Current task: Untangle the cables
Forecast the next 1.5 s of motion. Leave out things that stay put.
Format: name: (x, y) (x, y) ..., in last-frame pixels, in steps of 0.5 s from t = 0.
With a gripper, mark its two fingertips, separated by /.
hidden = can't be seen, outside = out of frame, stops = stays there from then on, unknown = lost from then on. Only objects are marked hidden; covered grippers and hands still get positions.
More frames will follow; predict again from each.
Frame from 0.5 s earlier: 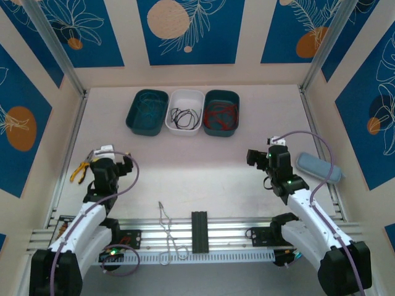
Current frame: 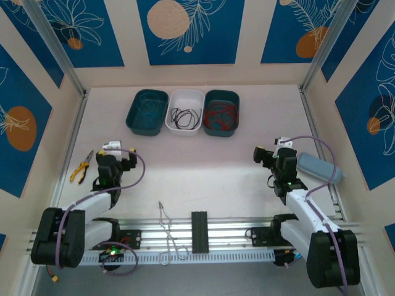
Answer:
robot's left gripper: (106, 151)/(129, 150) (114, 149)/(136, 149) (121, 138)/(141, 140) (122, 139)/(142, 142)
robot's right gripper: (261, 148)/(283, 152) (256, 147)/(277, 149) (250, 141)/(270, 140) (250, 138)/(269, 137)

